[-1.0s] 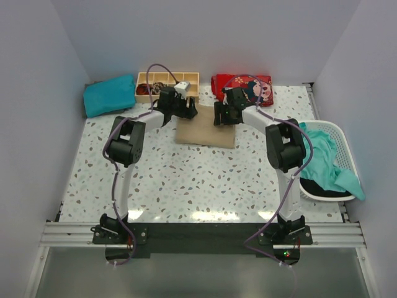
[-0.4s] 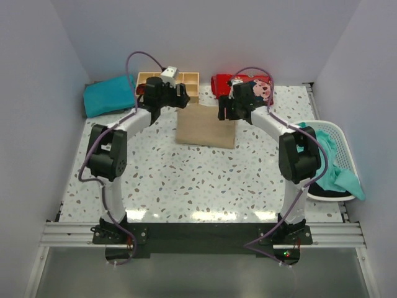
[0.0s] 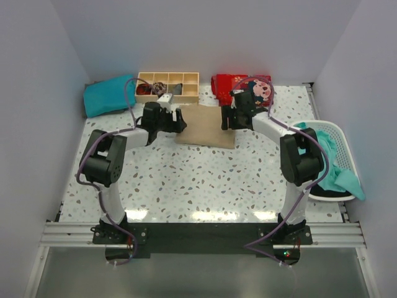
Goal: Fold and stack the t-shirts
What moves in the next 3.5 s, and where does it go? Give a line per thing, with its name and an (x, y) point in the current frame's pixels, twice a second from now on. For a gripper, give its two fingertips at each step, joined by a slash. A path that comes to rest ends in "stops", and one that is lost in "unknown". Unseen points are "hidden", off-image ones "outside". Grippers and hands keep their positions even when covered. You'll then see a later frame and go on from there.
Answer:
tan folded t-shirt: (206, 126) (206, 126) (203, 120) (184, 99) (148, 89) (111, 86) (108, 92) (102, 93)
robot's left gripper: (172, 122)/(186, 124) (182, 124)/(193, 125) (198, 124)/(199, 124) (185, 92)/(185, 92) (132, 65)/(132, 65) (91, 73)/(91, 73) (83, 88)/(102, 87) (126, 53)/(148, 58)
robot's right gripper: (223, 127)/(236, 126) (225, 132)/(238, 131) (225, 133)/(238, 132) (226, 133)/(238, 132) (226, 134)/(238, 133) (223, 136)/(235, 135) (221, 136)/(233, 135) (223, 136)/(237, 135)

